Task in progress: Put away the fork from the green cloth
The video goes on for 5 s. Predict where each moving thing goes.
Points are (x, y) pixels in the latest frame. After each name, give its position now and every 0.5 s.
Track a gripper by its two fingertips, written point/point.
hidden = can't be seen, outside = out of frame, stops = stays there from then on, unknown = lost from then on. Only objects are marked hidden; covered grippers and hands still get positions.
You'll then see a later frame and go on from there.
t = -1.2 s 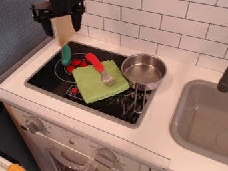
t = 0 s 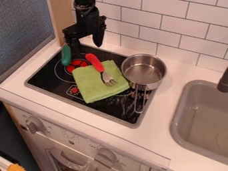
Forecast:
red-handled fork: (100, 69) (101, 69) (102, 69) (104, 69) (105, 69) (100, 58) (83, 64) (63, 77) (51, 85) (52, 86) (52, 87)
black robot gripper: (76, 53)/(99, 47) (81, 57)/(103, 52) (88, 62)/(106, 59) (92, 63)/(105, 60) (92, 63)/(105, 60) (87, 50)/(100, 48) (70, 57)/(83, 54) (50, 71)/(63, 67) (37, 78)/(52, 73) (35, 72)/(54, 66) (32, 66)/(56, 60)

